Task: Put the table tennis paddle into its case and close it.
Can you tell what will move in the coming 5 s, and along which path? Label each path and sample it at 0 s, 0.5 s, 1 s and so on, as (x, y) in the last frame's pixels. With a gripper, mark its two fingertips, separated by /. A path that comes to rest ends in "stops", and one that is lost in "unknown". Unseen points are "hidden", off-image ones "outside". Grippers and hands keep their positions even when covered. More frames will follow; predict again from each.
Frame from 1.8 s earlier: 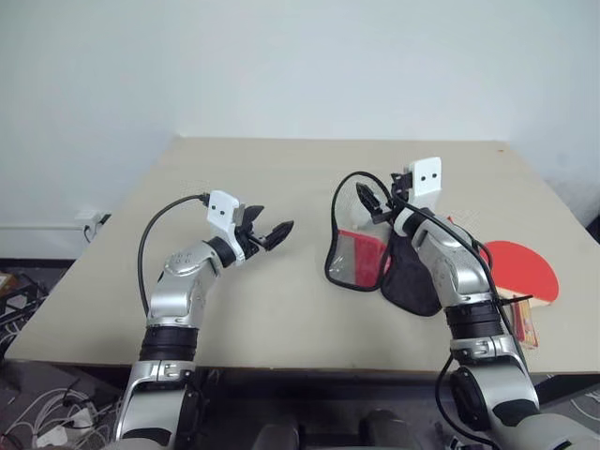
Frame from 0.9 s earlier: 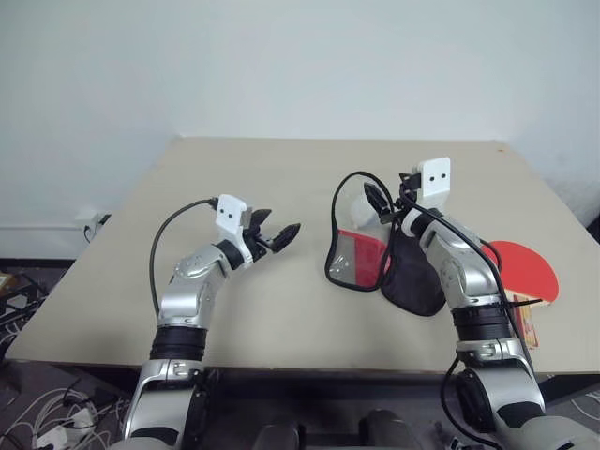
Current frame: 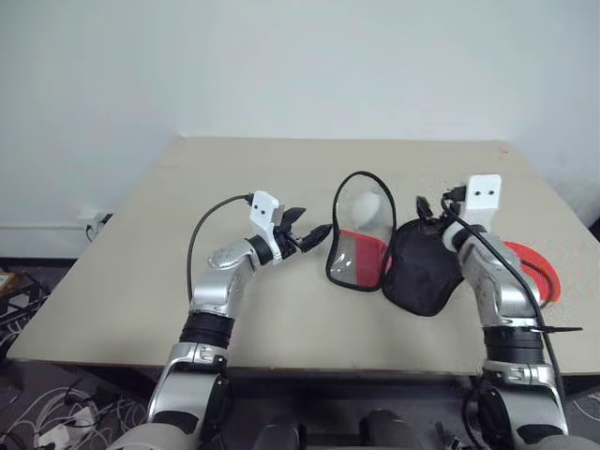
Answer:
red table tennis paddle: (519, 283) (519, 283) (519, 283) (519, 283) (518, 283) (517, 282) (514, 279) (513, 252) (515, 222) (484, 218) (448, 233)
left gripper: (307, 209)/(333, 225) (321, 212)/(346, 229) (331, 217)/(357, 233) (337, 221)/(363, 236) (338, 220)/(364, 236) (338, 219)/(364, 235) (337, 219)/(364, 235) (338, 218)/(364, 235) (339, 217)/(365, 234) stops
right gripper: (418, 197)/(452, 191) (477, 232)/(509, 232) (507, 259)/(539, 260) (507, 286)/(542, 286) (503, 305)/(537, 303) (506, 304)/(529, 303) (506, 300)/(523, 299) (504, 275)/(522, 274) (503, 246)/(520, 246) (472, 239)/(489, 240) (439, 252)/(456, 251)

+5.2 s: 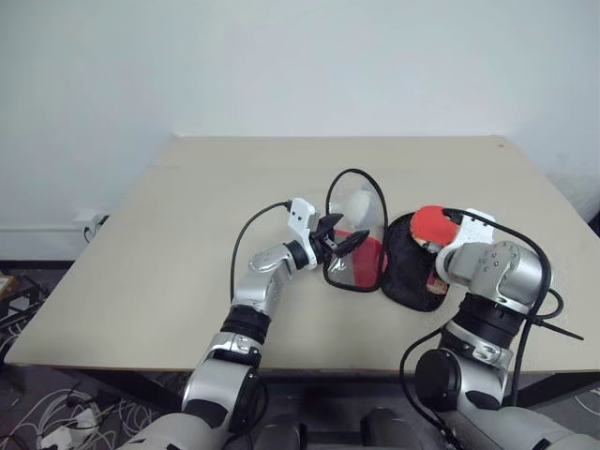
red table tennis paddle: (438, 240) (434, 236) (423, 238) (407, 237) (405, 239) (415, 244) (414, 244) (412, 245) (412, 241) (405, 238) (406, 239)
red and black paddle case: (393, 246) (393, 246) (385, 245) (382, 245) stops
blue and white plush zipper charm: (361, 206) (361, 206) (354, 206) (351, 205) stops
left gripper: (344, 215)/(370, 231) (343, 215)/(369, 231) (342, 214)/(367, 231) (341, 213)/(367, 230) (340, 213)/(367, 229) (340, 213)/(367, 229) (340, 212)/(367, 228) (340, 212)/(367, 228) (340, 210)/(366, 226) (327, 194)/(353, 205) (310, 195)/(337, 204)
right gripper: (430, 259)/(446, 258) (427, 255)/(443, 254) (417, 256)/(433, 255) (403, 254)/(419, 253) (402, 255)/(418, 254) (411, 259)/(427, 258) (408, 259)/(424, 259) (404, 260)/(420, 260) (390, 254)/(417, 255) (381, 236)/(413, 236) (386, 234)/(418, 233)

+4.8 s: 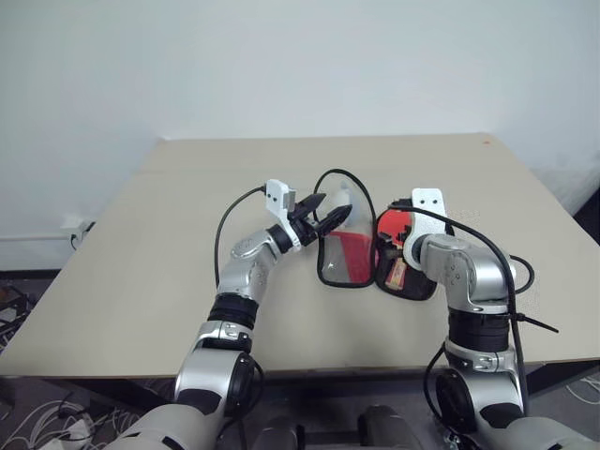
red and black paddle case: (381, 241) (381, 241) (381, 241) (389, 237) (402, 242) (414, 247) (418, 249) stops
left gripper: (326, 194)/(352, 205) (286, 195)/(314, 202) (279, 214)/(307, 223) (324, 232)/(345, 253) (346, 239)/(365, 264) (367, 247)/(385, 276) (374, 252)/(392, 277) (378, 255)/(390, 263) (377, 266)/(392, 257) (376, 276)/(397, 260) (382, 276)/(394, 266)
right gripper: (381, 236)/(413, 236) (393, 230)/(426, 229) (402, 228)/(432, 226) (415, 223)/(444, 222) (439, 217)/(467, 218) (463, 211)/(490, 214) (477, 209)/(503, 213) (469, 216)/(494, 219) (460, 221)/(486, 223) (456, 223)/(482, 225) (456, 225)/(480, 227)

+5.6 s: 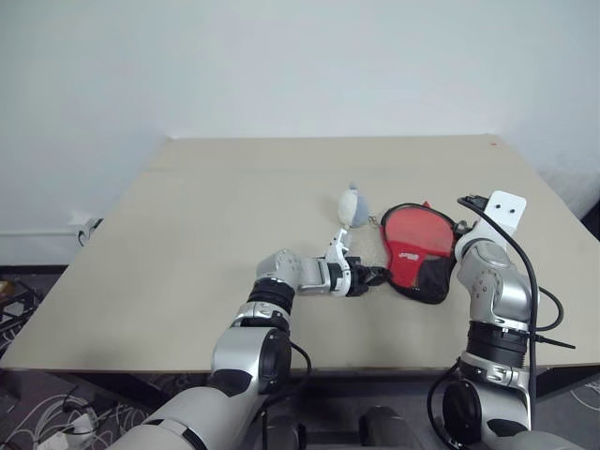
red table tennis paddle: (417, 242) (415, 242) (404, 246) (388, 257) (374, 270) (363, 284) (356, 297) stops
red and black paddle case: (421, 251) (418, 252) (409, 257) (392, 269) (376, 283) (363, 299) (356, 312) (355, 307) stops
blue and white plush zipper charm: (352, 207) (351, 207) (349, 208) (347, 210) (347, 218) (339, 230) (332, 239) (338, 233) stops
left gripper: (389, 277)/(391, 273) (385, 277)/(387, 273) (371, 281)/(373, 278) (349, 292)/(351, 289) (328, 308)/(330, 305) (312, 328)/(314, 325) (304, 346)/(306, 343) (299, 338)/(303, 334) (290, 340)/(296, 338) (294, 297)/(300, 296) (316, 254)/(324, 259)
right gripper: (455, 227)/(479, 229) (453, 226)/(478, 228) (451, 226)/(475, 228) (447, 228)/(473, 229) (442, 229)/(468, 230) (436, 230)/(462, 231) stops

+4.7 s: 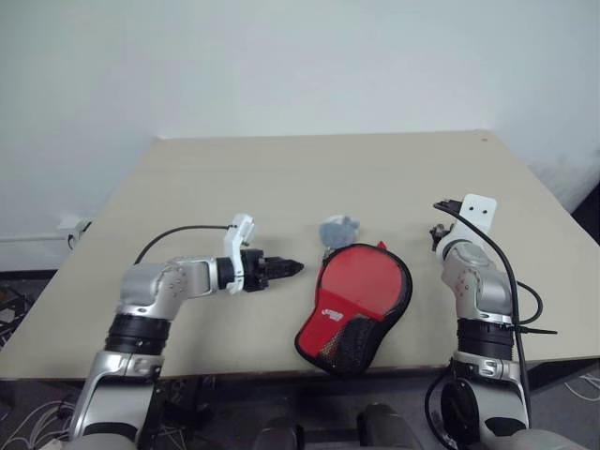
left gripper: (298, 268)/(305, 266) (324, 250)/(333, 257) (332, 242)/(342, 253) (347, 246)/(357, 261) (355, 256)/(365, 270) (351, 267)/(360, 274) (355, 271)/(364, 276) (363, 268)/(371, 272) (372, 265)/(380, 269) stops
right gripper: (432, 230)/(458, 231) (433, 230)/(459, 231) (433, 230)/(459, 231) (433, 230)/(459, 231) (432, 230)/(458, 231) (432, 230)/(458, 231) (423, 223)/(449, 223) (409, 215)/(436, 212) (398, 210)/(423, 207) (386, 209)/(409, 203) (367, 225)/(395, 219)

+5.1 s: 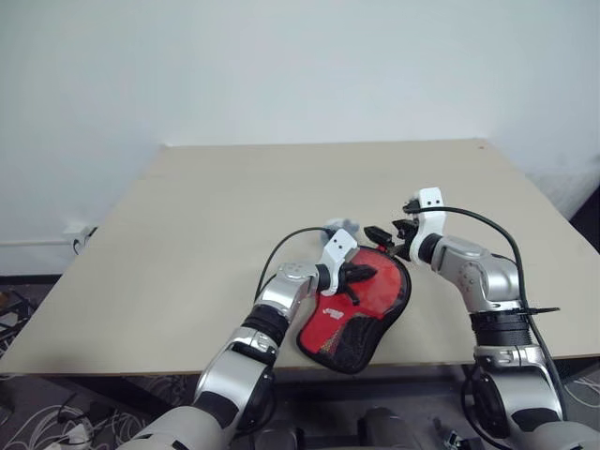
blue and white plush zipper charm: (338, 233) (338, 233) (337, 233) (337, 233) (337, 233) (337, 233) (337, 233) (337, 233) (341, 231) (353, 228) (367, 224)
left gripper: (369, 267)/(377, 272) (369, 267)/(376, 271) (367, 264)/(374, 269) (363, 260)/(371, 263) stops
right gripper: (364, 229)/(392, 222) (355, 222)/(383, 215) (350, 216)/(377, 209) (347, 217)/(374, 209) (344, 221)/(370, 212) (339, 228)/(363, 219) (332, 231)/(353, 221) (329, 235)/(347, 223) (333, 235)/(348, 225) (347, 233)/(356, 225) (364, 232)/(370, 222)

